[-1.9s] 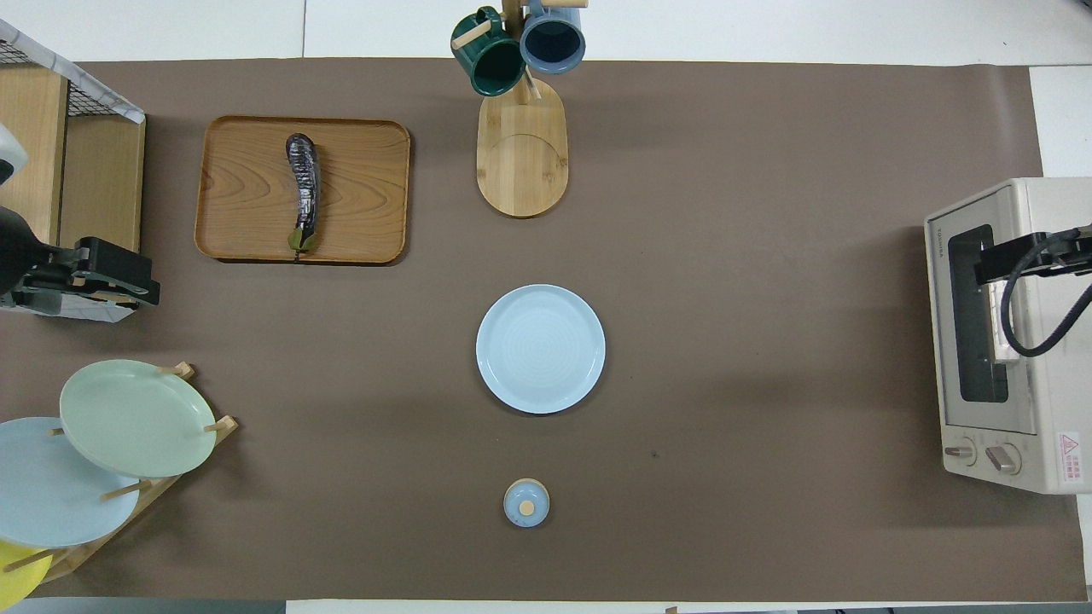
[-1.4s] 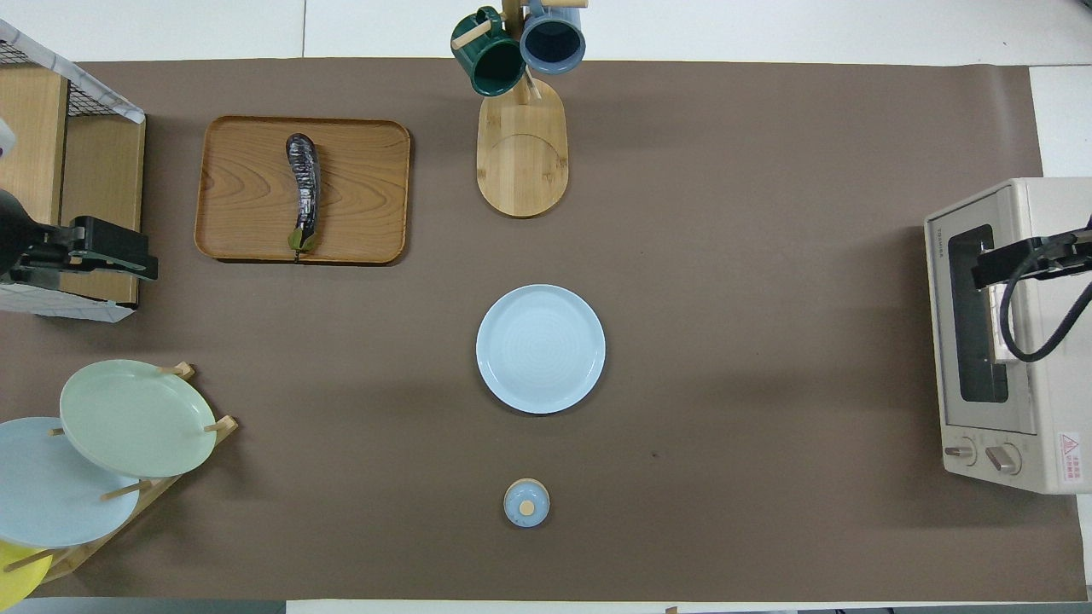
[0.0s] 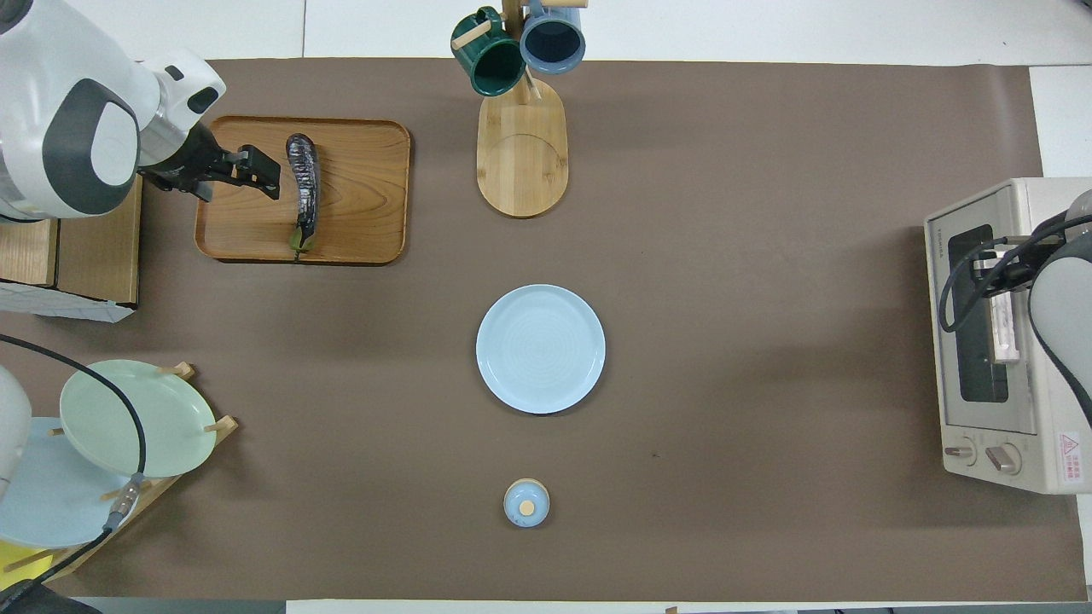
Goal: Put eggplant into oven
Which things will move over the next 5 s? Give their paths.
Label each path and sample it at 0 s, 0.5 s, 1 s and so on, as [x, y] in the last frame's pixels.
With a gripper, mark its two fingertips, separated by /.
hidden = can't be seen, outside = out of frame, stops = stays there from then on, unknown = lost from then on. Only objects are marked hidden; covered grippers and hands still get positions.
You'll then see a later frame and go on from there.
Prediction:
purple eggplant: [305, 193] [305, 193] [305, 193] [305, 193] [302, 192] [320, 202] [412, 258] [526, 337] [541, 350] stops
oven door with glass window: [981, 312] [978, 312] [945, 314] [900, 318] [889, 320] stops
robot's left gripper: [270, 190]/[207, 193] [284, 168]/[223, 169] [307, 161]/[248, 160] [334, 181]/[278, 179] [320, 185]/[297, 184] [312, 184]/[292, 186] [485, 270]/[463, 272] [557, 347]/[538, 349] [557, 343]/[535, 345] [490, 272]/[423, 280] [289, 231]/[212, 235]
robot's right gripper: [987, 289]/[986, 289] [997, 303]/[996, 303] [922, 306]/[922, 306] [842, 307]/[841, 307] [815, 314]/[815, 314] [771, 305]/[768, 305] [841, 296]/[802, 290] [871, 294]/[825, 287] [859, 291]/[812, 286] [776, 278]/[722, 277] [535, 314]/[484, 311]

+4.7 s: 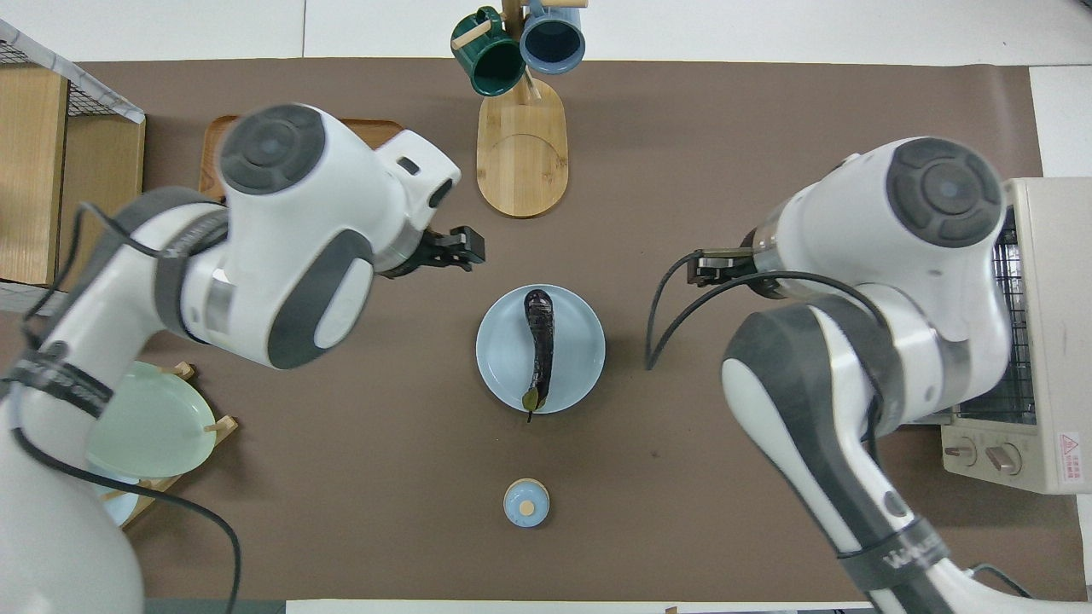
purple eggplant: [541, 350] [541, 350] [541, 350] [541, 350] [545, 348] [611, 304] hidden hidden hidden hidden hidden
light blue plate: [541, 348] [541, 348] [541, 348] [541, 348] [545, 347] [604, 305] [744, 266] hidden hidden hidden hidden
robot's left gripper: [395, 236]/[322, 243] [218, 241]/[137, 246] [154, 278]/[65, 287] [162, 280]/[72, 286] [163, 280]/[73, 285] [159, 281]/[69, 287] [161, 283]/[70, 288] [156, 283]/[66, 288] [155, 282]/[64, 288] stops
robot's right gripper: [675, 291]/[622, 288] [486, 315]/[440, 313] [488, 330]/[452, 329] [500, 343]/[467, 342] [485, 343]/[483, 343] [533, 309]/[531, 309] [731, 255]/[729, 255] [875, 283]/[873, 284] [925, 304]/[923, 304] [917, 301]/[903, 301] [820, 288]/[819, 288]

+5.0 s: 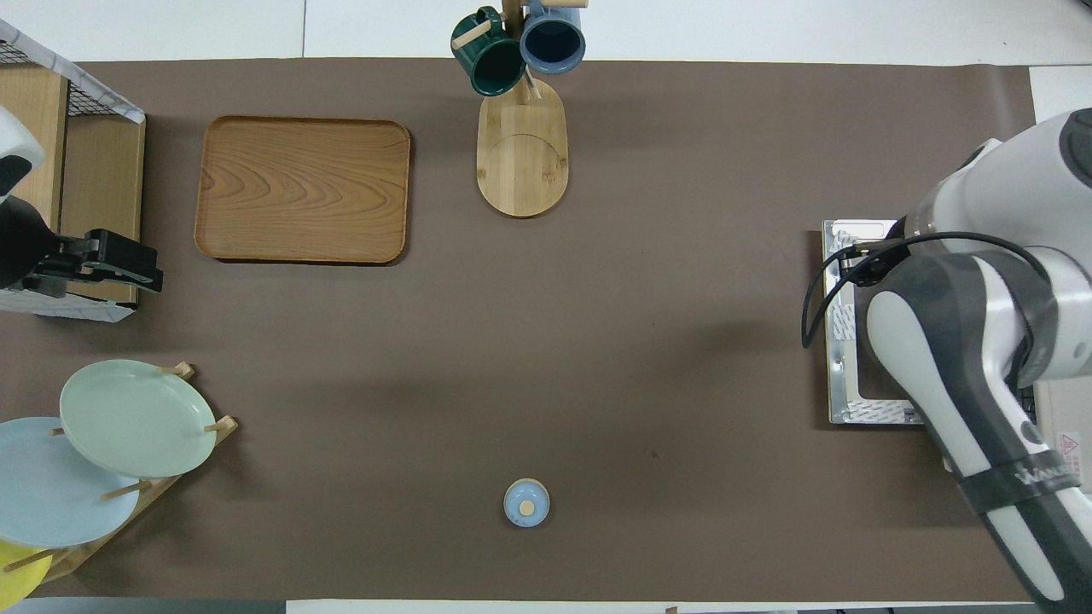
oven door with glass window: [886, 321] [886, 321] [887, 320] [913, 317] [981, 312] stops
robot's right gripper: [817, 289]/[817, 289] [800, 315]/[799, 315] [817, 316]/[816, 316] [874, 302]/[874, 302] [1002, 301]/[1001, 301] [1057, 288]/[1006, 297] [1078, 293]/[987, 301] [1073, 285]/[982, 293] [1078, 282]/[986, 290] [1090, 279]/[999, 285] outside/[1002, 284]

